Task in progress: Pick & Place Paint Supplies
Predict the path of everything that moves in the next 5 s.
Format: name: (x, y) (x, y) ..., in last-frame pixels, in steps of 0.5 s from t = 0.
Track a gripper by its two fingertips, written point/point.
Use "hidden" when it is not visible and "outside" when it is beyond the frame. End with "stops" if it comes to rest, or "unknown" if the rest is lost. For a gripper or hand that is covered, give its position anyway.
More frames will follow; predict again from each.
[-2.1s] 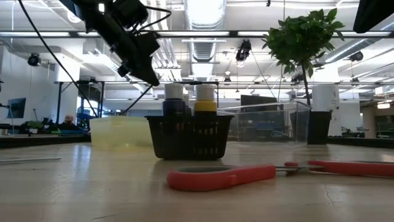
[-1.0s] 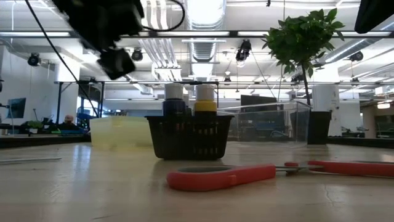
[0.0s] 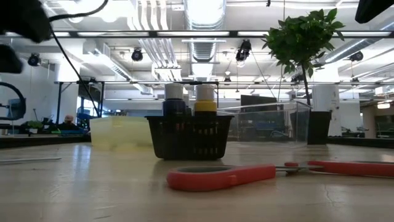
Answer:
robot's right gripper: (358, 23)/(358, 23) (358, 23)/(358, 23) (358, 23)/(358, 23) (358, 23)/(358, 23) (358, 23)/(358, 23) (358, 23)/(358, 23) (357, 19)/(357, 19) (359, 17)/(359, 17) (361, 16)/(361, 16) stops

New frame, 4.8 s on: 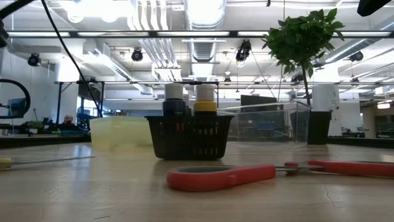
yellow-handled scissors: (17, 163) (17, 155) (20, 135) (30, 182) (30, 183) (28, 180) (18, 164) (5, 155) (10, 155) (9, 157) (10, 159)
robot's right gripper: (362, 15)/(362, 15) (362, 15)/(362, 15) (367, 7)/(367, 7) outside outside outside outside outside outside outside outside

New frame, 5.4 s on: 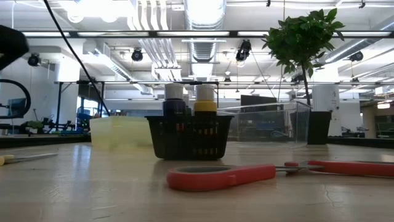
yellow-handled scissors: (10, 159) (10, 159) hidden (36, 117) (41, 77) (51, 22) hidden hidden hidden hidden hidden
robot's left gripper: outside outside outside outside (42, 40)/(37, 39) outside outside stops

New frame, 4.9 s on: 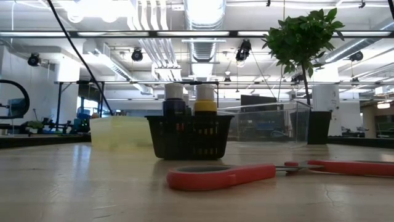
robot's left gripper: outside outside outside outside outside outside outside outside outside outside (129, 9)/(118, 5)
robot's right gripper: outside outside outside outside outside outside outside outside outside outside (250, 31)/(250, 31)

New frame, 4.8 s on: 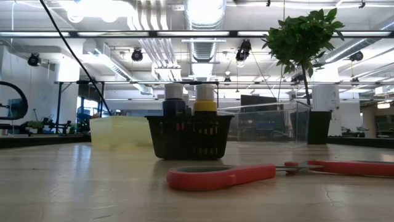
yellow-handled scissors: hidden (241, 47) (257, 87) (256, 102) (255, 106) (252, 131) (251, 141) stops
robot's left gripper: outside (130, 32)/(126, 34) (127, 27)/(120, 23) (128, 24)/(119, 19) (129, 23)/(120, 18) (129, 23)/(120, 17) (129, 23)/(120, 18) (132, 15)/(124, 8) (133, 13)/(123, 4) stops
robot's right gripper: (238, 0)/(238, 0) (262, 49)/(262, 49) (272, 91)/(272, 91) (273, 105)/(273, 105) (273, 105)/(273, 105) (271, 105)/(273, 105) (273, 67)/(272, 76) (355, 3)/(332, 29) (364, 30)/(323, 56) (304, 113)/(276, 119) (299, 166)/(276, 159)

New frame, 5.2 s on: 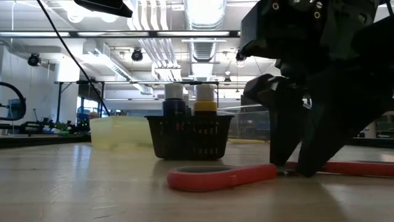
red-handled scissors: (284, 172) (289, 166) (294, 161) (294, 140) (274, 60) (263, 57) (263, 93) (265, 103) (262, 101) (262, 125) (262, 140)
robot's left gripper: (133, 14)/(123, 5) (133, 14)/(123, 5) (133, 14)/(123, 5) (133, 14)/(123, 5) (133, 13)/(123, 4) (133, 14)/(123, 5) (132, 16)/(121, 9) (131, 19)/(120, 13) (132, 18)/(121, 10) stops
robot's right gripper: (307, 173)/(282, 166) (312, 181)/(286, 174) (305, 177)/(294, 174) (327, 130)/(306, 132) (274, 22)/(268, 27) (253, 56)/(253, 57) (262, 101)/(263, 101) (264, 103)/(264, 103) (264, 100)/(265, 101) (267, 104)/(269, 106) (313, 38)/(304, 57)

